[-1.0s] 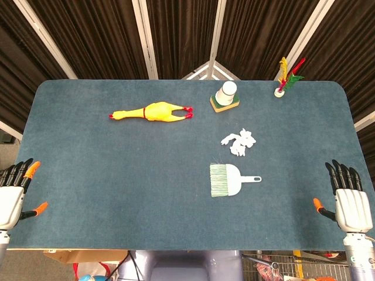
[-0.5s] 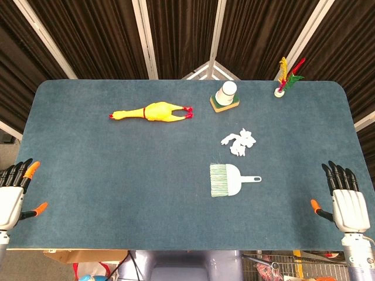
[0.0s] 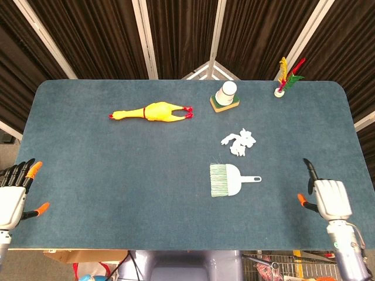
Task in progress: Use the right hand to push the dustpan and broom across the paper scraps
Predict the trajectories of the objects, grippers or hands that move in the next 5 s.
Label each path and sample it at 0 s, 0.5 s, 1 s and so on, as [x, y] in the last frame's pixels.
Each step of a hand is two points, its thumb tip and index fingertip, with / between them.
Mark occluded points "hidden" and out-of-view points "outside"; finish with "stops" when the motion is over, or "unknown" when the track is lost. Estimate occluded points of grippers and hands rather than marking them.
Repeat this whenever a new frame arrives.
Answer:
small pale green hand broom: [229, 180] [229, 180] [229, 180] [229, 180] [229, 180] [229, 179] [229, 174] [226, 162] [227, 145] [240, 141] [262, 137]
right robot hand: [299, 194]/[304, 159] [265, 186]/[265, 169] [259, 188]/[259, 173] [255, 187]/[256, 174] [254, 186]/[253, 175] [253, 184]/[253, 175] [254, 180]/[255, 172] [253, 169]/[254, 161] [253, 152]/[254, 144] [265, 146]/[264, 136] [285, 141]/[284, 132]

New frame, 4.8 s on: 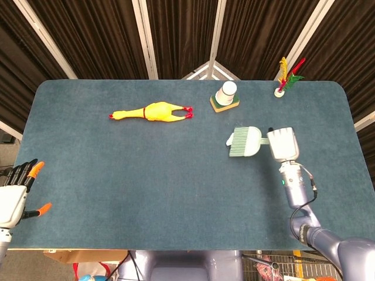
small pale green hand broom: [249, 142] [281, 130] [243, 135] [230, 143] [259, 146] [286, 144] [279, 145] [248, 168] [234, 185] [233, 190] [233, 190]
crumpled white paper scraps: [243, 142] [243, 140] [243, 140] [243, 140] [253, 141] [262, 142] stops
right robot hand: [271, 145]/[270, 136] [305, 135]/[305, 125] [266, 137]/[265, 127] [247, 144]/[246, 133] [279, 143]/[279, 131] [309, 140]/[309, 128] [306, 141]/[306, 127] [275, 161]/[274, 148] [260, 179]/[258, 163] [266, 184]/[262, 160] [277, 184]/[272, 152]

